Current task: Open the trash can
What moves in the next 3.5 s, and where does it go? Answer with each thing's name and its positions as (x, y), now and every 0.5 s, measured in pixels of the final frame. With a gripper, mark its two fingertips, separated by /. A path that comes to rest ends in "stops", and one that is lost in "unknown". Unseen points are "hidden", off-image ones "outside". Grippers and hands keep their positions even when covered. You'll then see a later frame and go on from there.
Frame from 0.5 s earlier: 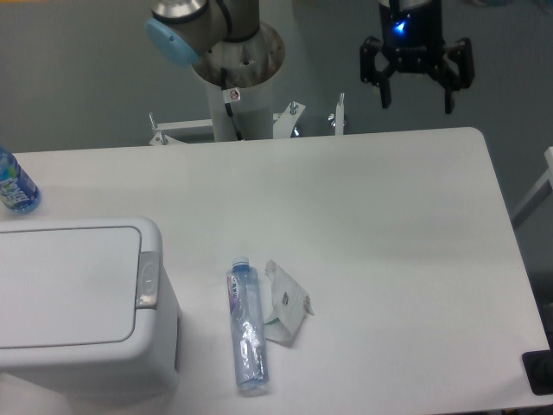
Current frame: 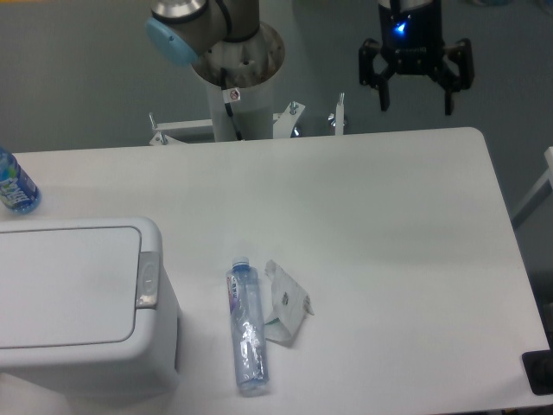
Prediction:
white trash can lid: (67, 287) (67, 287) (67, 287) (67, 287) (67, 287) (67, 287) (67, 287) (31, 251)
black two-finger gripper: (385, 111)/(448, 115) (312, 173)/(380, 175) (240, 235)/(312, 236) (183, 277)/(258, 279) (158, 289)/(234, 293) (152, 290)/(228, 294) stops

